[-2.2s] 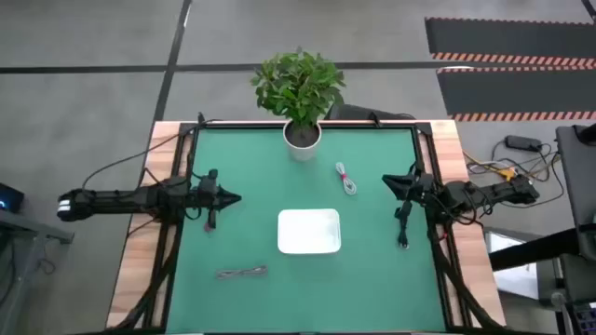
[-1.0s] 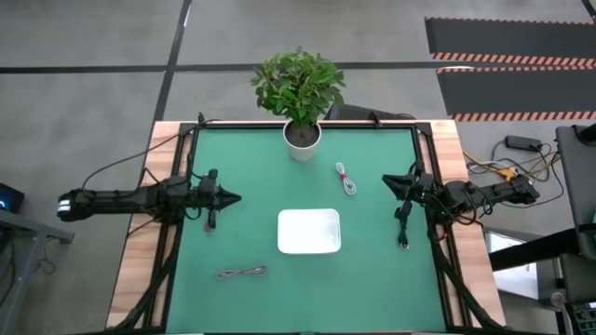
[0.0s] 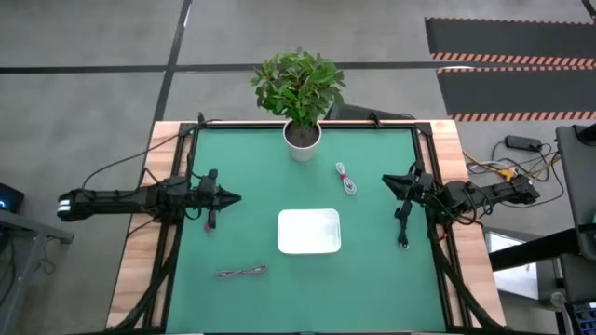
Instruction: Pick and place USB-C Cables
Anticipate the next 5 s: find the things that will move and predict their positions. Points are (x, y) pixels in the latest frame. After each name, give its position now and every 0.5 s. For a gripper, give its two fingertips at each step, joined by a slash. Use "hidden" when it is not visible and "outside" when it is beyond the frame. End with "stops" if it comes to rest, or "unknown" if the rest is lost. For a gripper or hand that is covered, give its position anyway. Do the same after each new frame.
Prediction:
robot's left gripper: (242, 199)/(242, 199) (242, 199)/(242, 199) (240, 188)/(240, 188) (233, 181)/(233, 181) (240, 181)/(240, 181) (246, 178)/(246, 178) (249, 179)/(249, 179) (251, 177)/(251, 177) (253, 178)/(253, 178) (253, 178)/(253, 178) (250, 173)/(250, 173)
robot's right gripper: (379, 181)/(380, 179) (379, 180)/(380, 179) (379, 180)/(380, 179) (379, 176)/(380, 175) (374, 163)/(375, 162) (364, 150)/(365, 149) (347, 152)/(348, 151) (351, 161)/(352, 160) (346, 160)/(349, 157) (343, 162)/(352, 155) (344, 168)/(353, 162)

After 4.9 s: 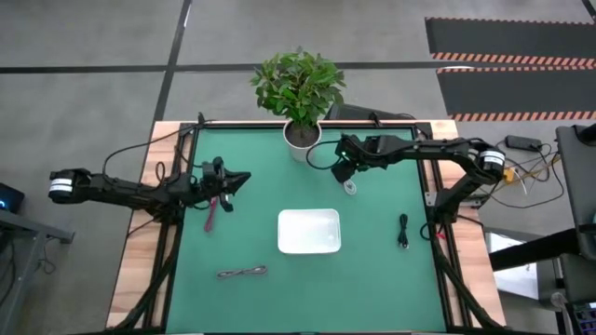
white coiled cable with red tie: (346, 178) (346, 178) (346, 178) (347, 179) (348, 179) (348, 178) (345, 178) (332, 192) (316, 212) (307, 218) (305, 220)
robot's right gripper: (344, 166)/(354, 160) (338, 176)/(347, 171) (338, 176)/(346, 170) (337, 179)/(343, 174) (340, 175)/(342, 174) (343, 174)/(344, 173) (340, 176)/(341, 175) (327, 192)/(328, 190) (312, 215)/(312, 212) (308, 221)/(308, 219) (306, 223)/(306, 220)

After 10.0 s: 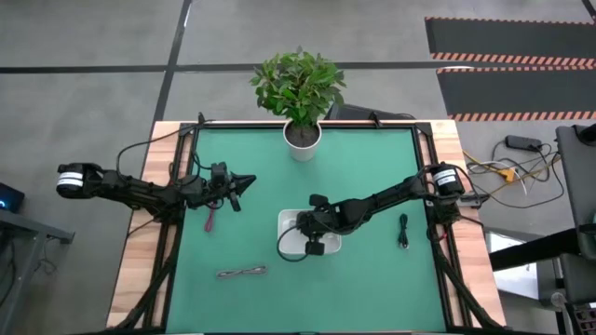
robot's left gripper: (256, 177)/(256, 177) (256, 177)/(256, 177) (257, 180)/(257, 180) (255, 193)/(255, 193) (223, 209)/(223, 209) (210, 215)/(210, 215) (209, 214)/(215, 216) (208, 208)/(217, 212) (207, 209)/(215, 213) (213, 211)/(216, 212) (217, 207)/(217, 208)
robot's right gripper: (302, 227)/(302, 224) (297, 227)/(298, 222) (305, 224)/(305, 218) (322, 206)/(323, 202) (344, 194)/(345, 190) stops

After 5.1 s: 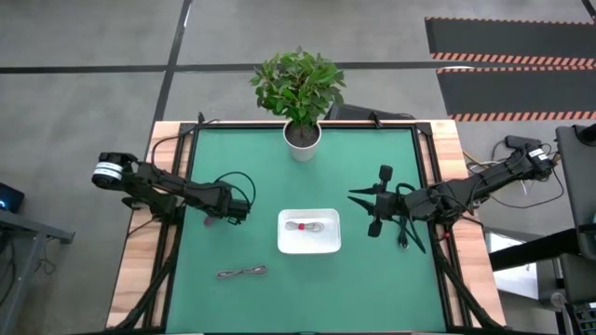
dark red coiled cable: (216, 210) (216, 209) (216, 210) (224, 222) (241, 240) (274, 250) (296, 241) (316, 230) (318, 224) (314, 227) (310, 230)
robot's left gripper: (217, 206)/(218, 207) (217, 210)/(218, 210) (219, 207)/(219, 207) (223, 222)/(224, 222) (244, 238)/(245, 238) (275, 252)/(276, 253) (299, 244)/(299, 245) (317, 231)/(317, 231) (319, 225)/(319, 225) (312, 228)/(312, 229) (309, 230)/(309, 231)
robot's right gripper: (348, 196)/(349, 192) (348, 196)/(349, 192) (348, 196)/(349, 192) (350, 196)/(351, 192) (354, 196)/(354, 192) (361, 201)/(362, 196) (372, 209)/(371, 204) stops

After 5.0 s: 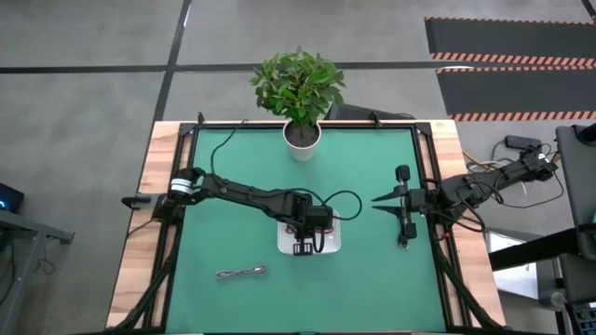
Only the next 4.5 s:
robot's left gripper: (309, 230)/(309, 231) (308, 231)/(308, 231) (308, 232)/(308, 233) (304, 234)/(304, 235) (313, 235)/(313, 236) (310, 236)/(310, 236) (308, 236)/(308, 237) (310, 236)/(310, 238) (315, 234)/(315, 237) (311, 242)/(311, 245)

